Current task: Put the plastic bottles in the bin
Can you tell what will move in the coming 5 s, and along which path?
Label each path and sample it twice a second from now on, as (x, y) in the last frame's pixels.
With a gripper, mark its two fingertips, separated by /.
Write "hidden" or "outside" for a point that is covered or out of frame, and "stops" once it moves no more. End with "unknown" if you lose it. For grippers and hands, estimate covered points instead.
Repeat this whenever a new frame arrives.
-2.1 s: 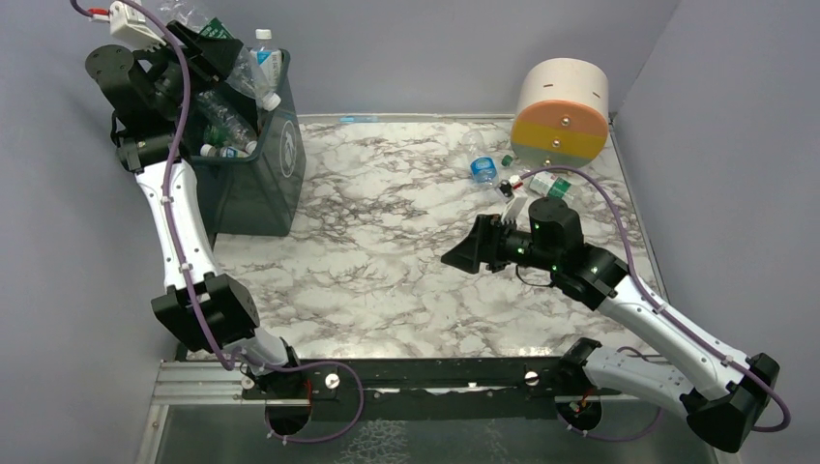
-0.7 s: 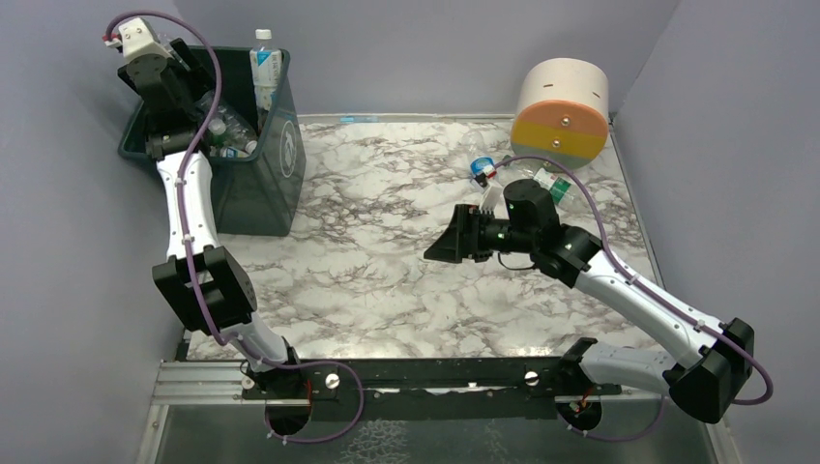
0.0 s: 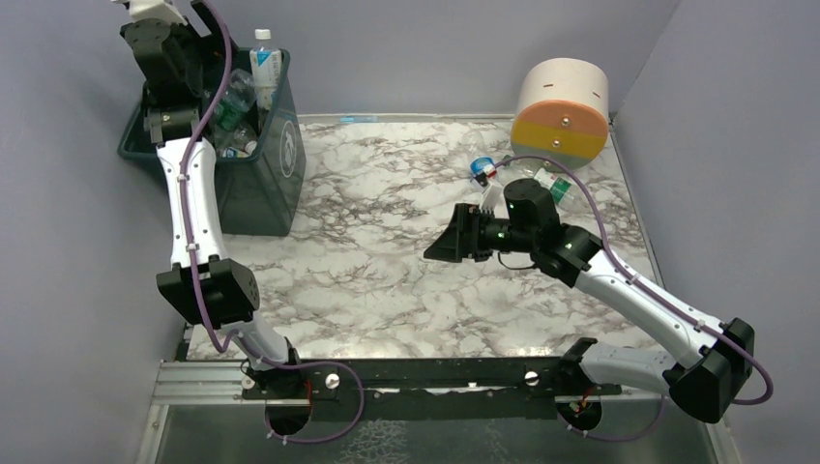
clear bottle with blue label: (483, 168) (483, 168) (483, 168) (483, 168) (483, 168) (483, 168) (483, 168) (484, 167) (485, 166) (483, 167) (459, 174)
left gripper: (200, 3)/(238, 49) (283, 37)/(318, 69) (325, 105)/(363, 139) (367, 164)/(394, 204) (383, 175)/(406, 215) (399, 186)/(417, 226) (409, 192)/(424, 232) (409, 191)/(424, 232) (409, 190)/(424, 232) (409, 190)/(424, 231) (408, 181)/(430, 222)
right gripper: (423, 255)/(451, 227) (426, 220)/(451, 185) (453, 194)/(471, 153) (475, 184)/(487, 145) (477, 183)/(487, 144) (479, 182)/(488, 144) (480, 186)/(487, 149) (479, 197)/(485, 163) (480, 199)/(488, 180) (480, 203)/(489, 183) (462, 218)/(472, 199)

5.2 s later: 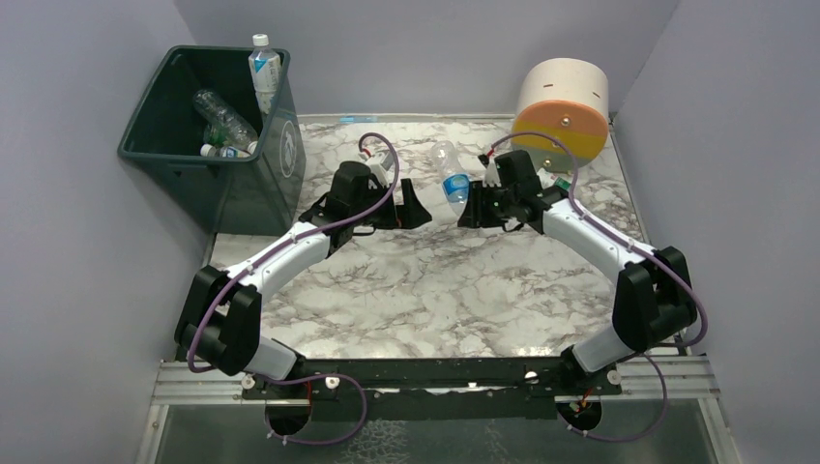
clear bottle with blue label: (452, 179) (444, 195) (431, 198) (419, 202) (409, 206) (402, 210) (400, 211) stops
left gripper: (409, 178)/(433, 218) (402, 179)/(434, 217) (394, 174)/(433, 209) (384, 173)/(430, 205) (376, 173)/(425, 202) (371, 171)/(421, 199) (381, 179)/(418, 199) (395, 190)/(415, 200) stops
right gripper: (457, 226)/(468, 206) (451, 240)/(461, 221) (440, 245)/(452, 226) (431, 251)/(442, 232) (421, 256)/(434, 237) (416, 260)/(429, 240) (413, 261)/(428, 237) (411, 262)/(428, 232) (416, 264)/(434, 234) (424, 269)/(443, 240) (428, 273)/(447, 243)

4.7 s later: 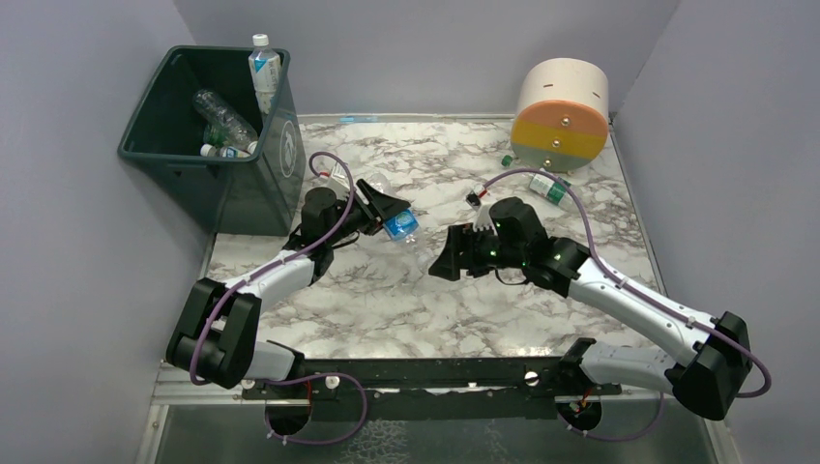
clear bottle with blue label: (395, 217) (397, 215) (399, 213) (400, 213) (400, 211) (401, 210) (401, 208) (401, 205) (406, 187) (381, 133) (294, 81)
left gripper: (393, 195)/(411, 204) (394, 192)/(412, 201) (395, 189)/(412, 198) (396, 188)/(415, 197) (397, 187)/(416, 196) (397, 186)/(416, 195) (398, 184)/(417, 193) (398, 182)/(418, 191) (403, 163)/(423, 174) (379, 108)/(399, 120) (291, 55)/(311, 65)

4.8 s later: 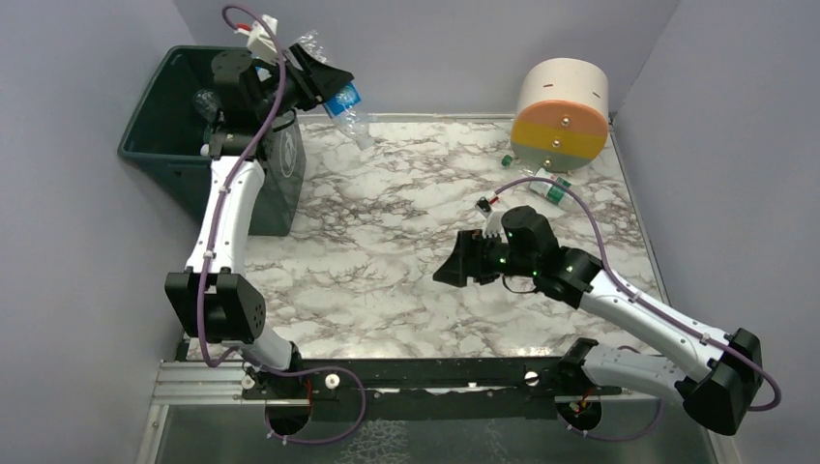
clear bottle with blue label: (336, 92) (231, 64) (203, 67) (215, 111) (222, 122) (211, 123) (203, 117) stops
left gripper: (333, 65)/(355, 77) (227, 38)/(245, 47) (197, 38)/(214, 51) (174, 38)/(213, 69) (182, 32)/(223, 69) (238, 43)/(293, 73) (339, 127)/(381, 165) (378, 157)/(411, 198) (387, 162)/(416, 204) (391, 165)/(419, 207) (396, 167)/(423, 209)
right gripper: (433, 278)/(455, 249) (437, 283)/(459, 254) (437, 285)/(459, 254) (437, 287)/(457, 256) (433, 283)/(454, 253) (438, 222)/(462, 180) (522, 170)/(550, 132) (548, 162)/(576, 125) (544, 169)/(570, 133) (538, 174)/(561, 138) (533, 180)/(558, 149)

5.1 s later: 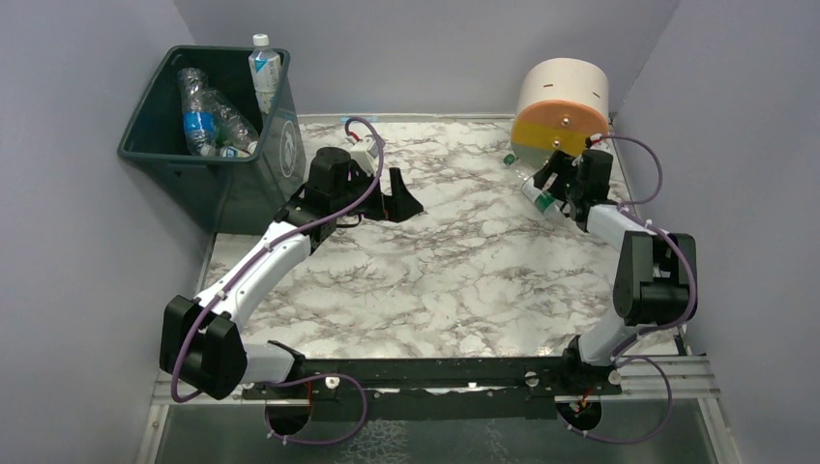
left gripper: (397, 168)/(424, 209) (400, 170)/(427, 213) (404, 173)/(430, 215) (410, 176)/(434, 220) (416, 179)/(438, 224) (422, 182)/(443, 226) (424, 184)/(445, 227) stops
right gripper: (532, 182)/(557, 151) (527, 181)/(550, 147) (519, 182)/(543, 150) (497, 193)/(520, 161) (483, 198)/(503, 167) (479, 198)/(498, 167) (480, 193)/(499, 160) (491, 176)/(507, 141) (507, 164)/(521, 127) (512, 177)/(526, 140) (504, 200)/(519, 164)

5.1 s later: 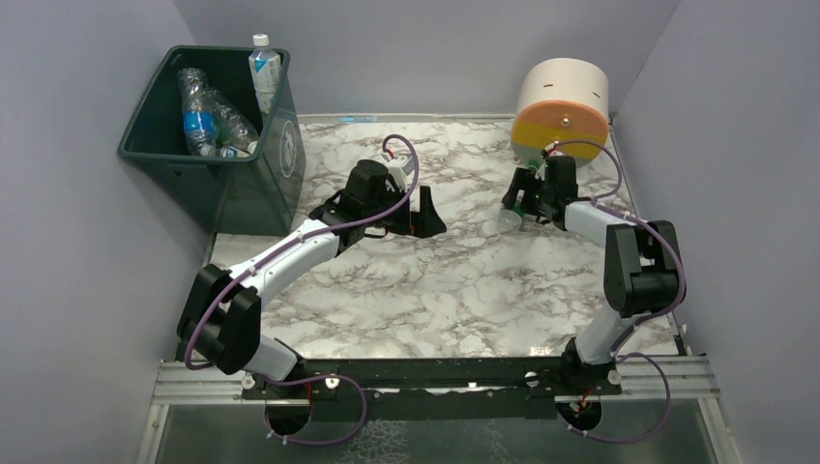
clear bottle with green cap: (520, 200) (510, 200) (506, 197) (501, 192) (497, 191) (492, 197) (487, 203) (483, 204) (479, 205) (465, 207) (453, 205)
left gripper: (428, 186)/(447, 229) (429, 187)/(448, 231) (429, 187)/(448, 231) (429, 187)/(449, 230) (430, 188)/(450, 232) (430, 195)/(452, 240) (430, 192)/(456, 235) (430, 190)/(457, 233) (429, 190)/(457, 233) (418, 178)/(455, 219) (401, 172)/(447, 207)
right gripper: (502, 205)/(518, 169) (492, 203)/(509, 167) (490, 209)/(504, 174) (492, 214)/(505, 181) (490, 213)/(506, 183) (488, 222)/(505, 193) (485, 228)/(503, 202) (481, 230)/(499, 204) (477, 231)/(495, 206) (465, 234)/(484, 210) (453, 233)/(475, 210)

